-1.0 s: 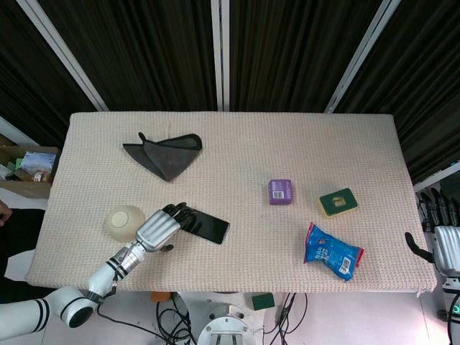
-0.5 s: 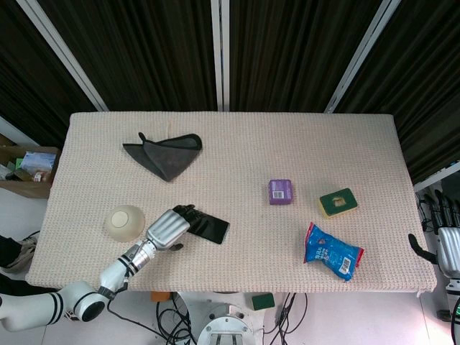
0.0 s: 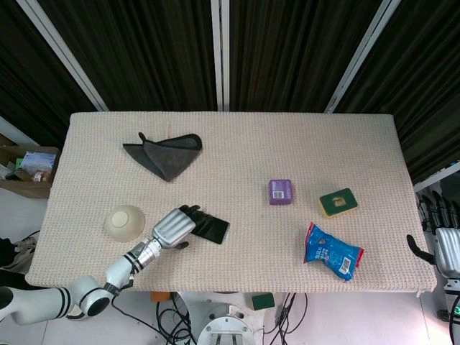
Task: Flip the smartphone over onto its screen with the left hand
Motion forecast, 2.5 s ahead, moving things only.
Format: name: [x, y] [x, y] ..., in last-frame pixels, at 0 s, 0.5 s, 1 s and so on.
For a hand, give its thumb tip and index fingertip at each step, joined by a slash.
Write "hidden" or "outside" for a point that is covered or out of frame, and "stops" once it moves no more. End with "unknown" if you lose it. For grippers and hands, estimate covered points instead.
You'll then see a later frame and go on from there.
smartphone with blue back: [203, 224] [203, 223] [203, 218] [206, 209] [209, 206] [209, 206]
left robot hand: [188, 244]/[210, 218] [194, 237]/[212, 215] [199, 225]/[210, 211] [204, 214]/[217, 201] [182, 217]/[198, 191] [121, 232]/[125, 192]

